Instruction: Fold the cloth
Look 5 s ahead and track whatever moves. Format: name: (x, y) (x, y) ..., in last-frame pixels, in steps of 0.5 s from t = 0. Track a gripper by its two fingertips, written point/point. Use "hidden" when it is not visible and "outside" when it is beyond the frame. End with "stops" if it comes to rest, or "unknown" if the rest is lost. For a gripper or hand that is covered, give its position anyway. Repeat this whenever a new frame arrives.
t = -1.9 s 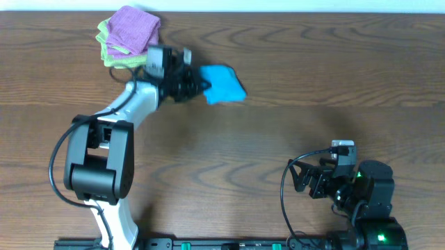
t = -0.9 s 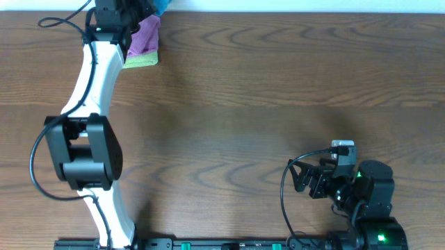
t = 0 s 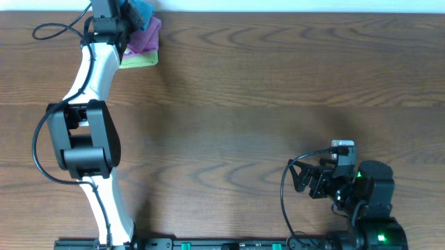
blue cloth: (136, 12) (135, 19) (134, 24) (133, 27) (132, 27) (130, 25) stops
left gripper: (140, 21)/(142, 25) (138, 29)/(140, 33) (137, 36)/(139, 40) (135, 39)/(138, 44) (133, 37)/(140, 44) (126, 17)/(137, 35) (117, 6)/(130, 28) (118, 3)/(131, 22) (113, 6)/(127, 27) (108, 8)/(123, 32) (105, 12)/(120, 35)

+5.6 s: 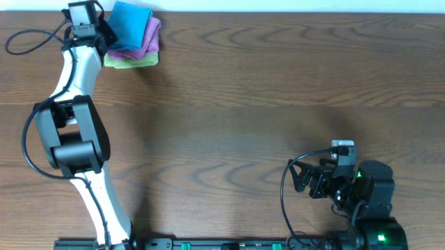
left gripper: (102, 17)/(117, 40) (99, 6)/(113, 29) (98, 13)/(112, 37) (99, 32)/(114, 57) (108, 84)/(124, 109) (120, 133)/(136, 157) (127, 162)/(141, 187) (131, 172)/(142, 200) (135, 176)/(142, 206) stops

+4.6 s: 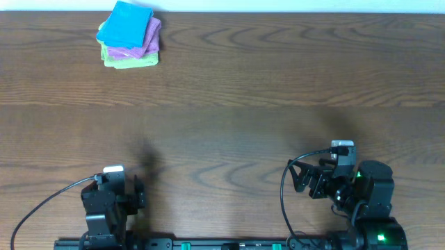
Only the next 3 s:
right gripper: (290, 162)/(298, 190) (290, 165)/(298, 193) (301, 170)/(305, 200) (306, 176)/(307, 205) stops

